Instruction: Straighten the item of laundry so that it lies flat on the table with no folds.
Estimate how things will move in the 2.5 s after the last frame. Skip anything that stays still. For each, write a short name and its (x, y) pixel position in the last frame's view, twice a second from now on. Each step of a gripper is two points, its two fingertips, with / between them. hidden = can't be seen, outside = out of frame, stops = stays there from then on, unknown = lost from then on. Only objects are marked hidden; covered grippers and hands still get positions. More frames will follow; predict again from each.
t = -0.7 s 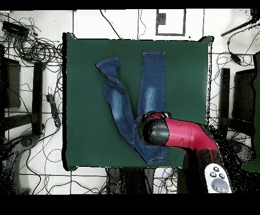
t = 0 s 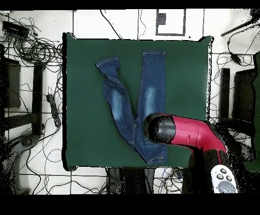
gripper: (157, 119)/(166, 118) (159, 115)/(168, 114) (159, 111)/(168, 110) (147, 110)/(155, 109) (132, 111)/(140, 110) (125, 114)/(134, 113)

